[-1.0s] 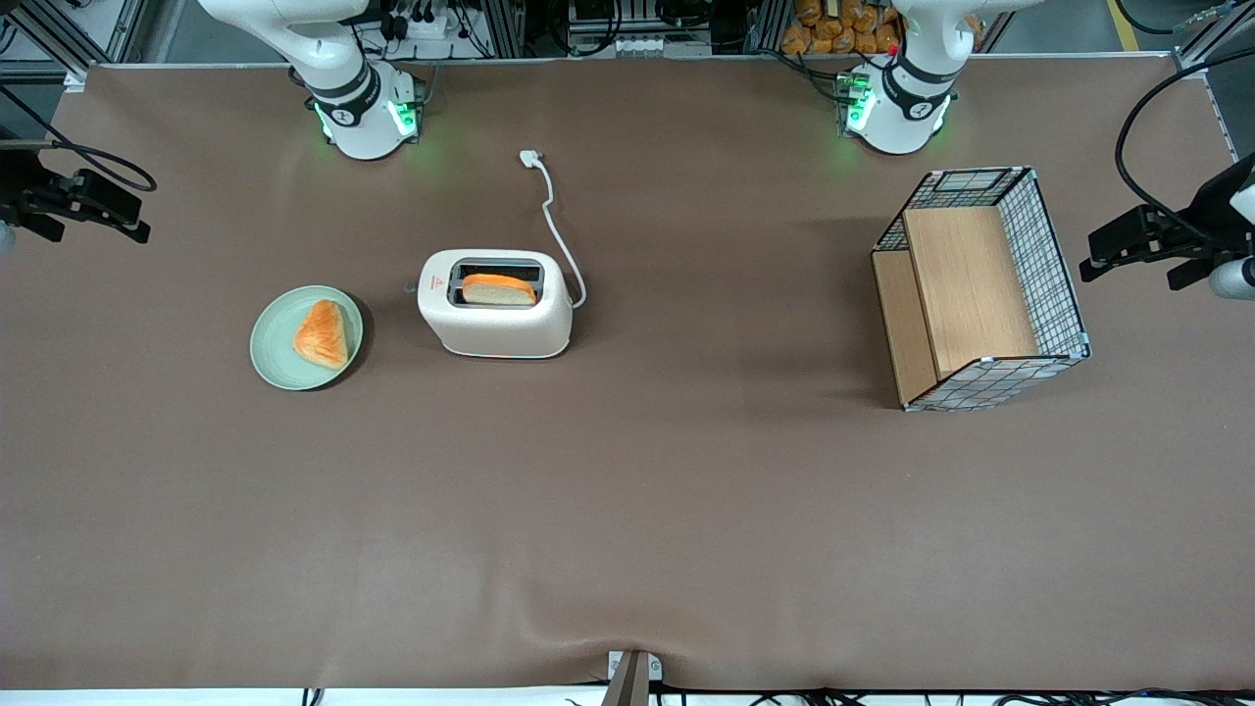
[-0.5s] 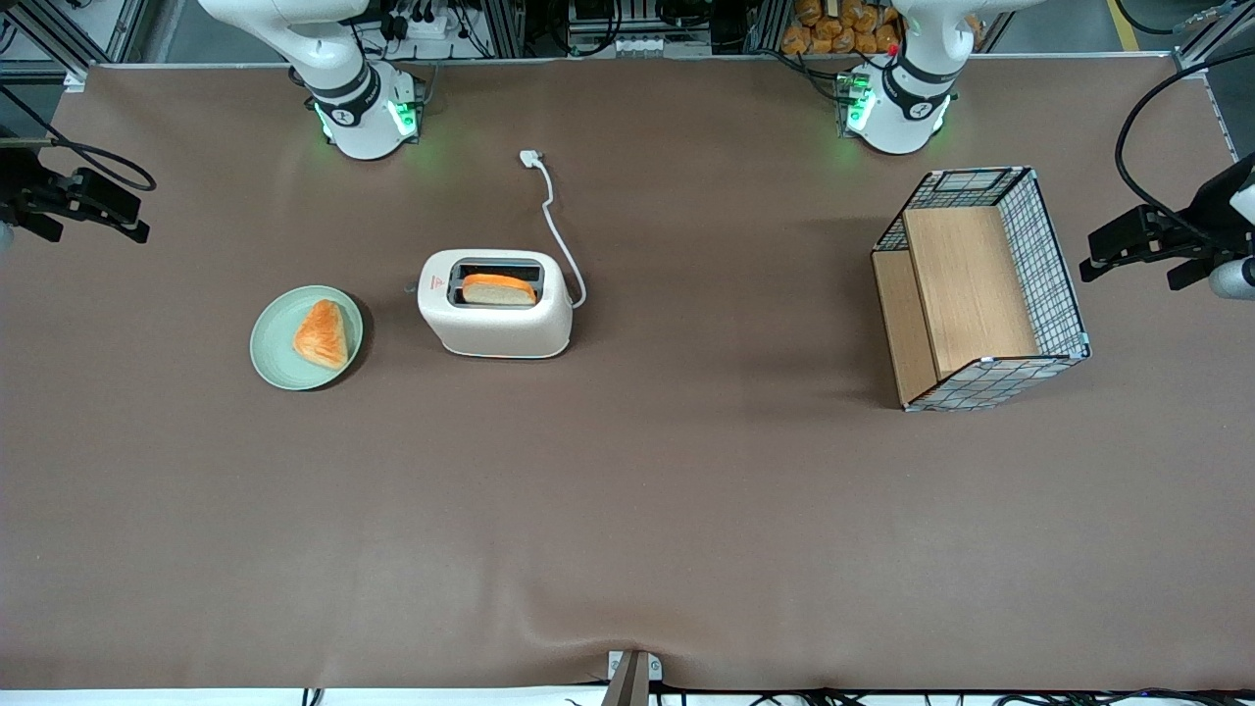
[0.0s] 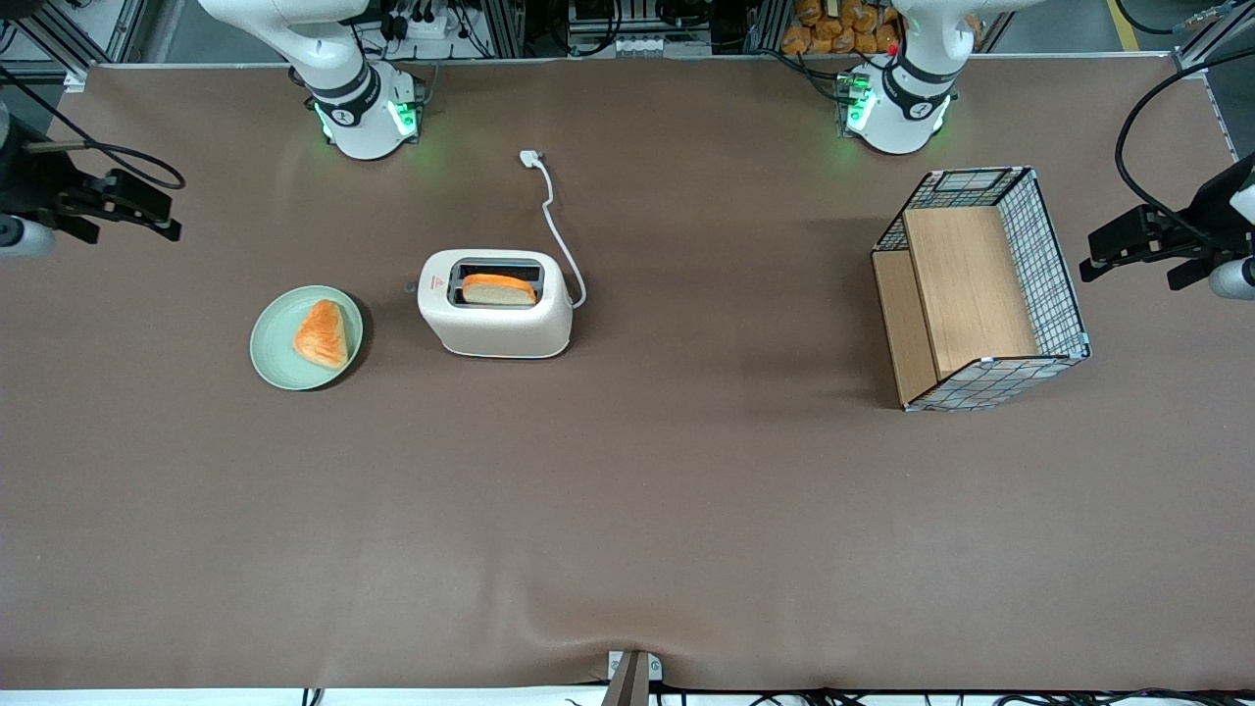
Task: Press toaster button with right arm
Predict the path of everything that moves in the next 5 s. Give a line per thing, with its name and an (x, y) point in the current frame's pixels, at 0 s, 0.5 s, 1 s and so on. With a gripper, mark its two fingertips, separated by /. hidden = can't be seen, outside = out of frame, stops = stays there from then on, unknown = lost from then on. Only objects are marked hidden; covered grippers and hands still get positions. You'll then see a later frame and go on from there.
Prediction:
left gripper: (178, 239)/(180, 225) (208, 245)/(210, 233) (235, 251)/(237, 241) (270, 257)/(272, 247) (299, 261)/(301, 252) (319, 265)/(322, 257) (341, 270)/(343, 262) (363, 276)/(365, 268) (384, 290)/(386, 285) (399, 292)/(400, 286) (405, 290)/(407, 284)

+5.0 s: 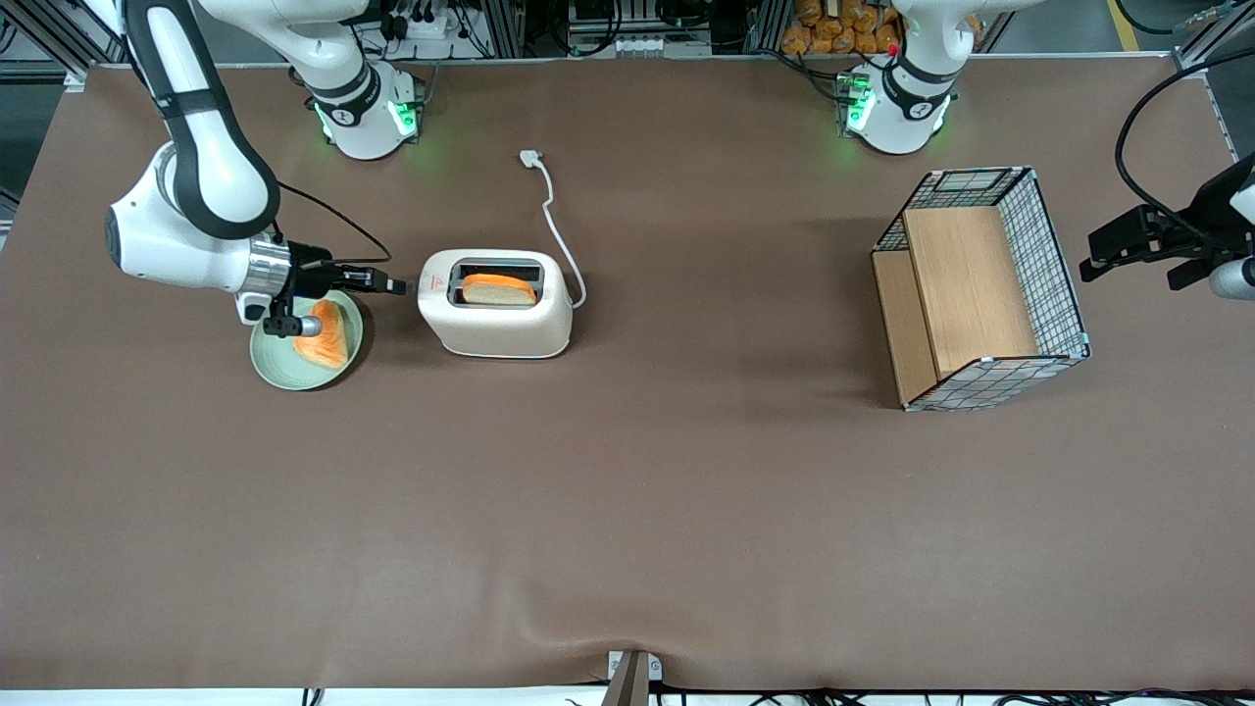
left gripper: (404, 290)/(406, 284) (415, 291)/(415, 285) (418, 293)/(418, 287) (418, 296)/(418, 288) (416, 298)/(416, 290) (416, 300)/(416, 292) (415, 301)/(415, 293) (414, 302)/(414, 294) (358, 293)/(358, 285) (288, 280)/(288, 272) (208, 260)/(209, 247)

